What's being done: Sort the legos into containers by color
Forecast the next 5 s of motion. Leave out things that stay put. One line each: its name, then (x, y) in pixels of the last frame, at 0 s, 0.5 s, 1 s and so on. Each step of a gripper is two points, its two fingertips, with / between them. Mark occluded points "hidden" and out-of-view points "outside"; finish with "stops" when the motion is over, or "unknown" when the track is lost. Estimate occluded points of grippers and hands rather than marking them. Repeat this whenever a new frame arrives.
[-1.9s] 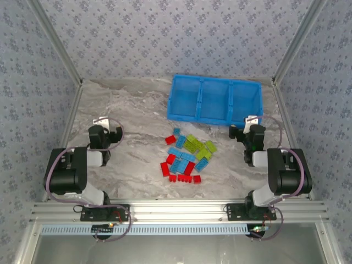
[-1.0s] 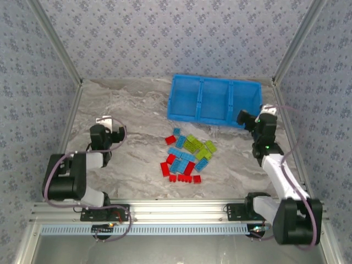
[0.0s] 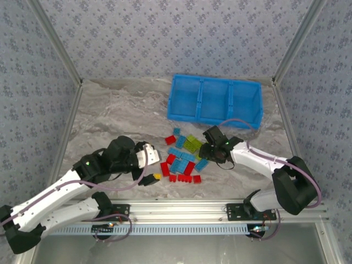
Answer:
long green brick: (201, 153) (201, 153) (201, 153) (201, 153) (201, 153) (201, 153) (201, 153) hidden hidden hidden (245, 108)
robot's left gripper: (153, 151)/(160, 174) (155, 156)/(159, 179) (149, 158)/(153, 181) (148, 150)/(157, 172) (143, 146)/(154, 168) (143, 146)/(154, 168) (144, 147)/(155, 169) (144, 147)/(155, 169) (144, 147)/(154, 169) (144, 147)/(154, 169) (140, 144)/(153, 164)
robot's right gripper: (203, 154)/(213, 156) (209, 156)/(216, 159) (215, 153)/(219, 155) (247, 112)/(251, 114) (242, 106)/(248, 111) (222, 112)/(232, 116) (194, 154)/(207, 157) (195, 154)/(204, 156) (204, 145)/(210, 147) (244, 103)/(250, 106) (242, 102)/(252, 108)

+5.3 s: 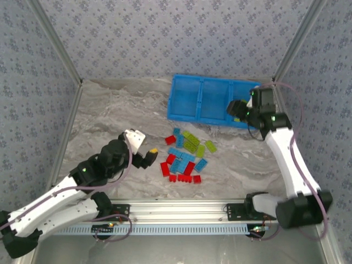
small red brick: (171, 140) (171, 140) (171, 140) hidden hidden (180, 110) (177, 104) stops
long blue brick: (201, 164) (201, 164) (201, 164) (201, 164) (201, 164) (201, 164) (201, 164) (201, 165) (203, 167) (211, 153) hidden
robot's left gripper: (137, 136)/(155, 149) (151, 133)/(164, 134) (161, 138)/(171, 142) (168, 140)/(172, 143) (176, 125)/(179, 127) (181, 103)/(186, 105) (171, 102)/(180, 106) (157, 148)/(163, 162) (156, 156)/(160, 180) (155, 156)/(160, 180) (152, 154)/(157, 178)
robot's right gripper: (231, 108)/(244, 114) (191, 159)/(210, 155) (193, 157)/(213, 153) (193, 156)/(214, 153) (198, 148)/(219, 147) (207, 147)/(228, 149) (208, 151)/(229, 156) (199, 157)/(213, 165) (201, 161)/(210, 166) (210, 152)/(215, 156) (214, 103)/(220, 104)

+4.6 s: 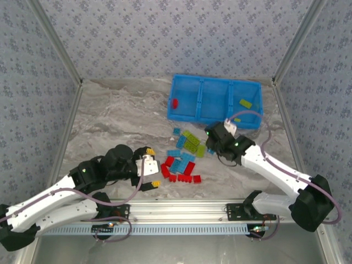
long blue brick: (212, 149) hidden (217, 113) stops
small blue brick: (177, 131) (177, 131) (177, 131) (177, 131) hidden hidden hidden hidden hidden hidden (212, 102)
robot's left gripper: (155, 156)/(159, 180) (150, 153)/(157, 177) (150, 148)/(159, 170) (149, 127)/(169, 131) (166, 127)/(179, 127) (171, 131)/(178, 131) (176, 127)/(181, 128) (212, 104)/(218, 106) (207, 104)/(218, 109) (174, 128)/(187, 140) (159, 152)/(170, 171)
robot's right gripper: (212, 140)/(218, 143) (214, 104)/(220, 105) (213, 97)/(223, 99) (206, 127)/(221, 126) (196, 153)/(212, 150) (197, 153)/(214, 150) (199, 150)/(216, 148) (222, 139)/(240, 142) (226, 145)/(245, 149) (214, 152)/(231, 154) (207, 149)/(218, 148)

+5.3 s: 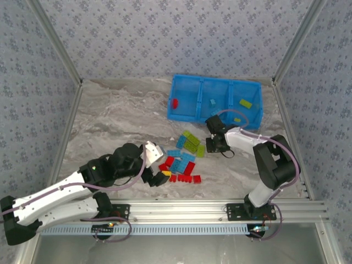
long green brick: hidden (235, 124) (241, 111) (236, 110) stops
small red brick: (169, 161) (169, 161) (169, 161) hidden hidden hidden hidden hidden hidden (175, 124) hidden
robot's left gripper: (158, 153)/(170, 172) (166, 154)/(175, 175) (161, 149)/(175, 165) (153, 148)/(171, 154) (152, 158)/(170, 157) (161, 159)/(174, 161) (162, 159)/(173, 161) (162, 158)/(173, 160) (164, 160)/(169, 160) (173, 113)/(179, 113) (177, 103)/(186, 103)
robot's right gripper: (211, 149)/(217, 148) (228, 131)/(233, 133) (240, 105)/(248, 110) (237, 99)/(249, 106) (194, 148)/(210, 147) (195, 150)/(211, 149) (195, 150)/(211, 149) (195, 150)/(211, 149) (195, 150)/(211, 149) (193, 142)/(209, 140) (201, 143)/(218, 142)

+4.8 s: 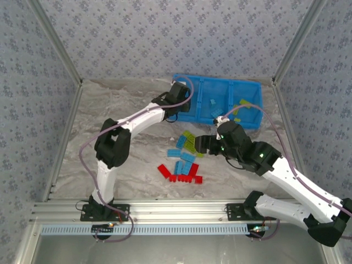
long green brick: (193, 140) (193, 140) (193, 140) (193, 140) (196, 141) (197, 141) hidden hidden (231, 110) (238, 111) hidden
robot's left gripper: (179, 102)/(186, 102) (168, 106)/(178, 107) (151, 146)/(162, 154) (146, 155)/(158, 165) (147, 156)/(160, 166) (156, 156)/(167, 169) (160, 156)/(171, 170) (161, 155)/(172, 170) (164, 144)/(176, 155) (149, 147)/(165, 145) (159, 147)/(178, 146)
robot's right gripper: (197, 141)/(214, 140) (201, 145)/(219, 145) (194, 145)/(210, 143) (188, 138)/(201, 137) (191, 136)/(198, 136) (202, 129)/(210, 128) (195, 142)/(206, 139) (200, 137)/(206, 136) (245, 103)/(250, 105) (243, 101)/(251, 105) (205, 121)/(220, 121)

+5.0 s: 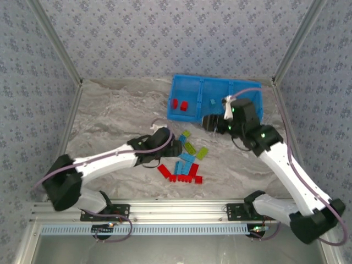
long blue brick: (181, 142) (181, 142) (180, 142) hidden hidden hidden (206, 109) stops
long green brick: (202, 153) (202, 153) (202, 153) (202, 153) (202, 153) (202, 153) (202, 153) (202, 153) (211, 148) (230, 127) (243, 114)
robot's left gripper: (159, 147)/(177, 146) (175, 138)/(189, 139) (177, 139)/(182, 140) (194, 119)/(200, 120) (207, 102)/(215, 104) (196, 104)/(207, 108) (165, 143)/(174, 155) (161, 159)/(170, 176) (162, 156)/(173, 175) (169, 151)/(181, 166) (152, 149)/(168, 150)
robot's right gripper: (206, 119)/(220, 120) (203, 153)/(222, 151) (205, 153)/(224, 152) (210, 147)/(230, 146) (219, 146)/(240, 147) (218, 149)/(239, 151) (198, 149)/(215, 154) (200, 150)/(210, 155) (207, 147)/(213, 150) (249, 117)/(255, 121) (243, 102)/(252, 108)

